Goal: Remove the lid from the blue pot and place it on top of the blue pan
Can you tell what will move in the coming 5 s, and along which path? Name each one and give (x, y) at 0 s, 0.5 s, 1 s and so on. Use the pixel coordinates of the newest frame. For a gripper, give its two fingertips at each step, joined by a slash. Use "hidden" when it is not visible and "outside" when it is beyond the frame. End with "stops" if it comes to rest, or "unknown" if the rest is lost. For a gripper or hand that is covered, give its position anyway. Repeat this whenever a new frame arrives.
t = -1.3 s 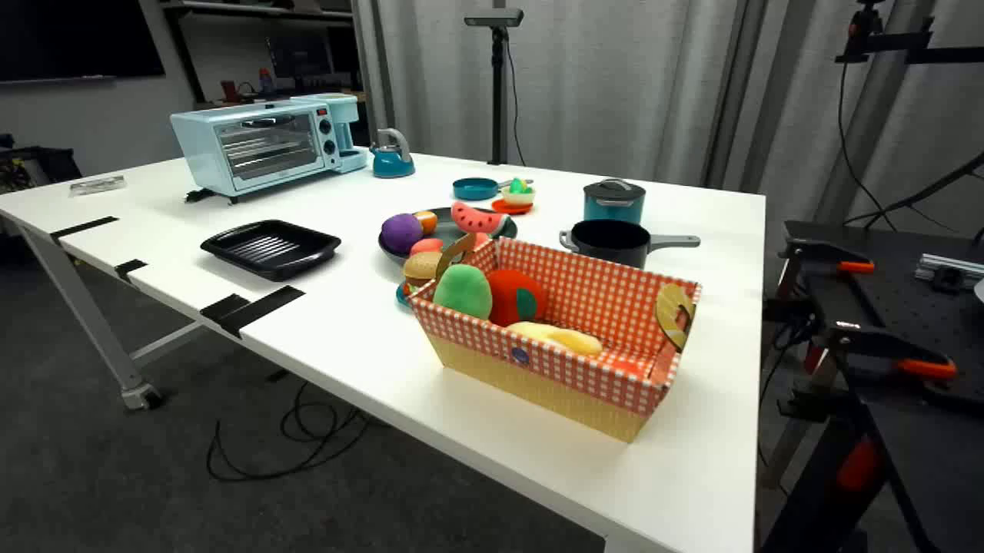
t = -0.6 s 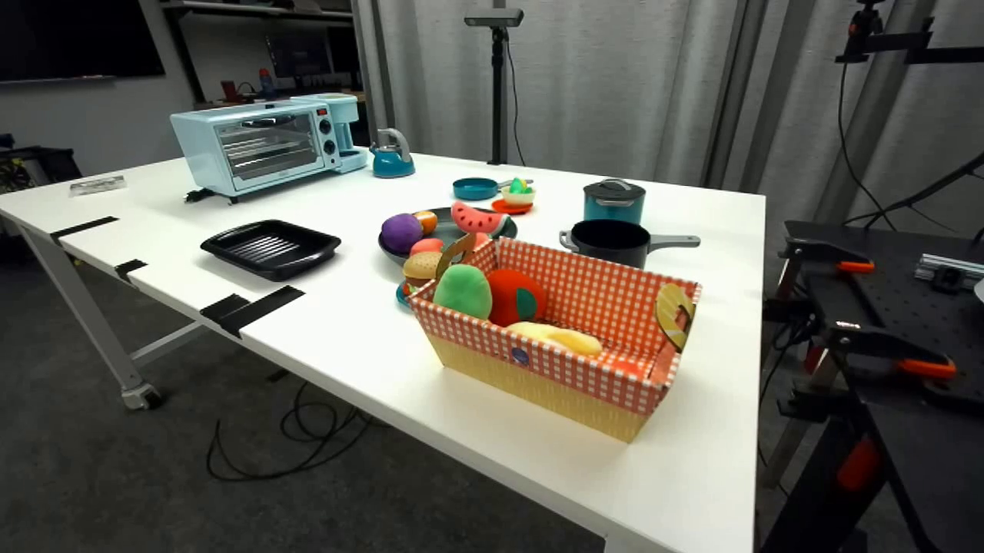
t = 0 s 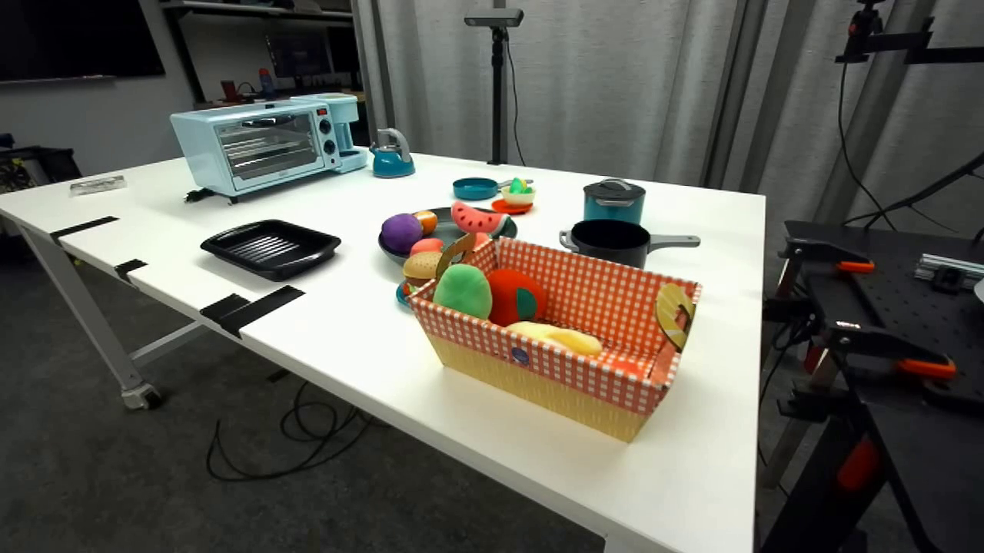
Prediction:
gripper: outside outside outside outside outside (712, 17)/(698, 2) (657, 62)/(630, 60) (609, 106)/(578, 110) (587, 137)/(555, 145) (593, 129)/(561, 135) (608, 137)/(577, 144)

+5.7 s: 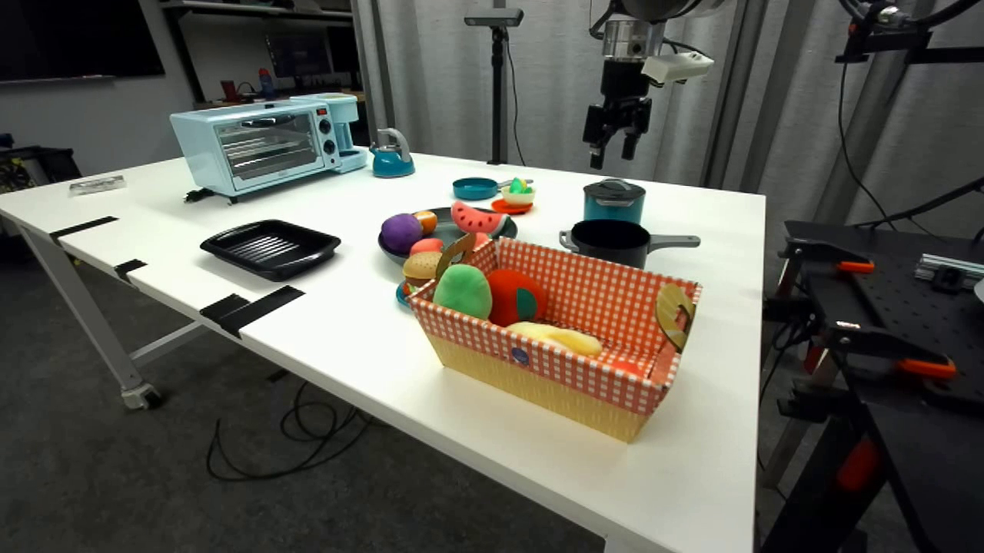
gray pot lid: (613, 189) (613, 189) (613, 189) (613, 189) (613, 189) (614, 189) (615, 189) (618, 177) (602, 151) (554, 126) (517, 107)
gripper: (626, 159)/(598, 168) (637, 166)/(610, 177) (624, 179)/(598, 190) (609, 174)/(583, 185) (613, 178)/(587, 189) (613, 184)/(593, 192) (611, 187)/(606, 189) (611, 179)/(607, 180) (610, 139)/(605, 140) (554, 106)/(549, 106) (509, 107)/(503, 107)

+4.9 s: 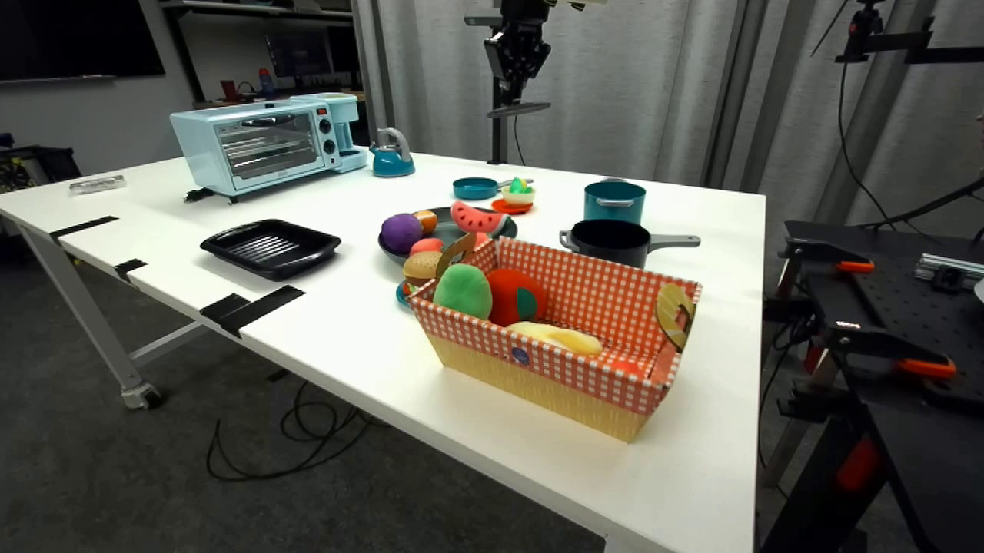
gray pot lid: (518, 108) (513, 106) (508, 104) (502, 103) (495, 102) (494, 103) (494, 106) (491, 153) (489, 189) stops
gripper: (515, 105)/(509, 105) (509, 106)/(503, 106) (504, 97)/(498, 97) (486, 93)/(480, 93) (492, 95)/(486, 95) (497, 97)/(491, 97) (496, 101)/(491, 101) (500, 101)/(485, 100) (510, 98)/(474, 97) (506, 93)/(469, 92) (497, 93)/(459, 95)

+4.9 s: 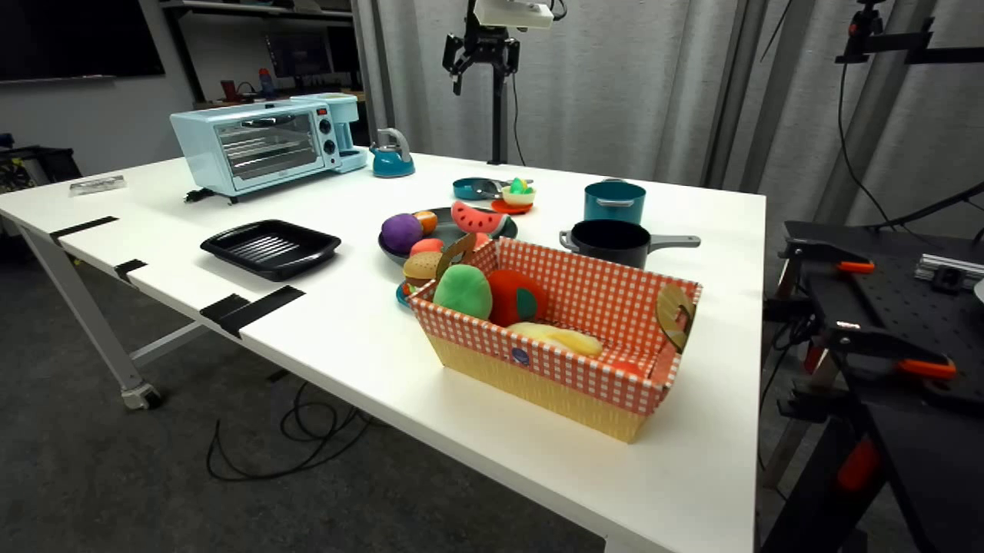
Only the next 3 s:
gripper: (497, 93)/(459, 94) (513, 94)/(478, 100) (564, 102)/(541, 114) (636, 106)/(629, 125) (694, 106)/(701, 121) (673, 89)/(681, 100) (672, 88)/(680, 99)

